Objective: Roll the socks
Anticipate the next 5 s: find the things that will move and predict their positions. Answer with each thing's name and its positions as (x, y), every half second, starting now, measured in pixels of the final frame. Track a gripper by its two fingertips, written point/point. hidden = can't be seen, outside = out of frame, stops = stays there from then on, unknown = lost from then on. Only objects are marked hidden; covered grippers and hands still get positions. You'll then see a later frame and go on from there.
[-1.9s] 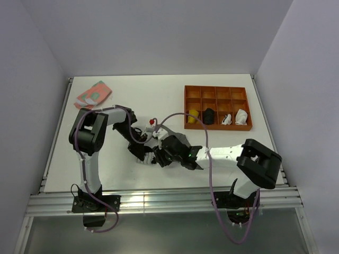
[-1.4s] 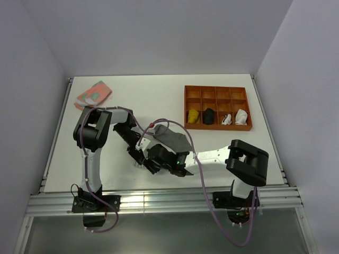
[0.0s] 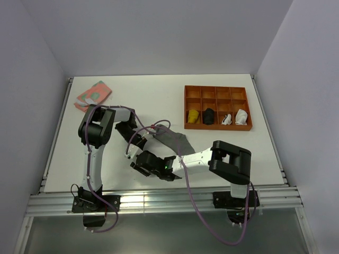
black and white striped sock: hidden hidden hidden hidden (142, 160) (144, 157) (146, 154) (147, 155) stops
robot's left gripper: (141, 164)/(142, 164) (141, 164)/(142, 164) (142, 164)/(142, 165) (142, 164)/(142, 164) (141, 142)/(141, 143) (127, 127)/(128, 129) (131, 134)/(133, 141) (140, 148)/(141, 158) (145, 150)/(145, 159) (146, 152)/(146, 159) (147, 154)/(146, 158)
robot's right gripper: (140, 167)/(143, 161) (141, 168)/(144, 162) (142, 169)/(146, 163) (144, 166)/(144, 165) (144, 165)/(144, 164) (145, 157)/(145, 157) (147, 156)/(147, 155) stops

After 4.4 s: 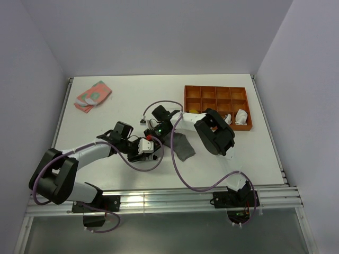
black and white striped sock: (148, 156) (149, 156) (151, 155) (151, 156) (149, 159) (145, 165) (143, 168) hidden hidden hidden hidden
robot's left gripper: (145, 152)/(145, 159) (146, 153)/(146, 158) (149, 154)/(148, 158) (148, 155)/(148, 158) (147, 159)/(147, 161) (144, 166)/(144, 167) (142, 168)/(142, 169) stops
robot's right gripper: (148, 156)/(148, 156) (149, 156)/(149, 156) (151, 154)/(155, 153) (165, 153)/(170, 151) (163, 159)/(168, 156) (155, 163)/(160, 157) (150, 172)/(154, 164) (140, 174)/(144, 165) stops

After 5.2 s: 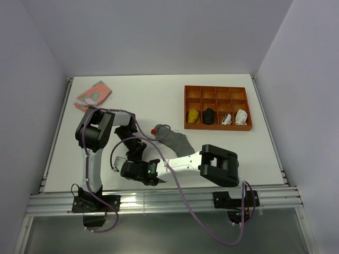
robot's left gripper: (140, 170)/(140, 170) (140, 169)/(139, 170) (139, 158)/(139, 159) (135, 148)/(136, 150) (127, 129)/(129, 130) (119, 122)/(121, 123) (116, 116)/(118, 117) stops
robot's right gripper: (142, 173)/(144, 165) (142, 172)/(144, 166) (142, 166)/(144, 161) (143, 166)/(145, 161) (147, 160)/(149, 156) (150, 153)/(154, 150) (163, 126)/(167, 124) (196, 88)/(200, 88) (198, 96)/(202, 95) (194, 104)/(198, 102) (191, 107)/(195, 106)

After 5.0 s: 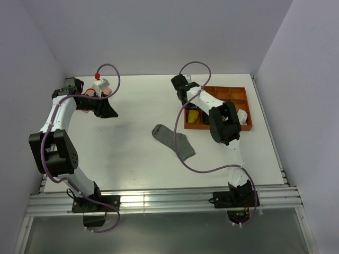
robot's left gripper: (116, 113)/(118, 115) (116, 114)/(118, 116) (117, 114)/(119, 116) (119, 114)/(121, 116) (120, 116)/(122, 118) (120, 117)/(122, 118) (120, 117)/(122, 118) (122, 117)/(124, 119) (145, 122)/(148, 125) (161, 129)/(163, 131) (158, 134)/(161, 136)
robot's right gripper: (191, 107)/(195, 106) (191, 108)/(194, 108) (191, 107)/(196, 107) (189, 106)/(197, 106) (191, 104)/(199, 104) (188, 100)/(196, 100) (192, 104)/(196, 104) (192, 106)/(197, 105) (191, 99)/(199, 99) (196, 97)/(205, 98) (193, 116)/(203, 116)

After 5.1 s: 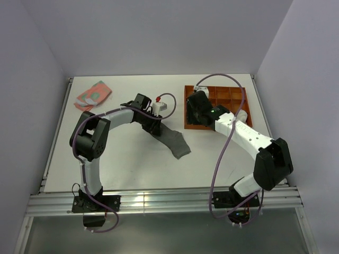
grey sock: (171, 140) (157, 139) (151, 140) (148, 144) (149, 144) (149, 144) (149, 144) (149, 144) (148, 143) (148, 141) (148, 140)
robot's left gripper: (157, 133)/(159, 135) (142, 134)/(144, 136) (137, 135)/(140, 137) (137, 135)/(140, 138) (138, 127)/(141, 131) (137, 130)/(142, 136) (149, 151)/(153, 159) (155, 155)/(158, 162) (159, 159)/(161, 165) (156, 155)/(159, 161) (155, 152)/(158, 158)
robot's right gripper: (190, 120)/(200, 120) (174, 136)/(181, 134) (164, 145)/(169, 143) (160, 152)/(166, 151) (160, 150)/(168, 149) (172, 128)/(180, 129) (177, 124)/(185, 126) (179, 127)/(187, 129) (180, 128)/(188, 130) (182, 131)/(190, 132) (182, 132)/(189, 133)

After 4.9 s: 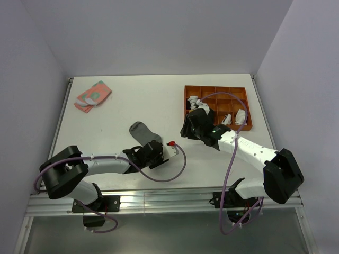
robot's left gripper: (155, 153)/(158, 159) (157, 157)/(158, 159) (152, 157)/(152, 157) (145, 161)/(145, 161) (142, 159)/(142, 159) (143, 159)/(143, 159) (143, 159)/(143, 159) (143, 159)/(143, 159) (143, 154)/(143, 154) (134, 139)/(136, 141) (129, 134)/(134, 141)
robot's right gripper: (182, 132)/(189, 133) (183, 133)/(191, 134) (177, 137)/(184, 137) (158, 150)/(164, 146) (149, 162)/(154, 155) (144, 160)/(149, 153) (143, 161)/(149, 154) (145, 160)/(147, 158) (148, 159)/(148, 159) (147, 157)/(147, 157) (151, 155)/(151, 155)

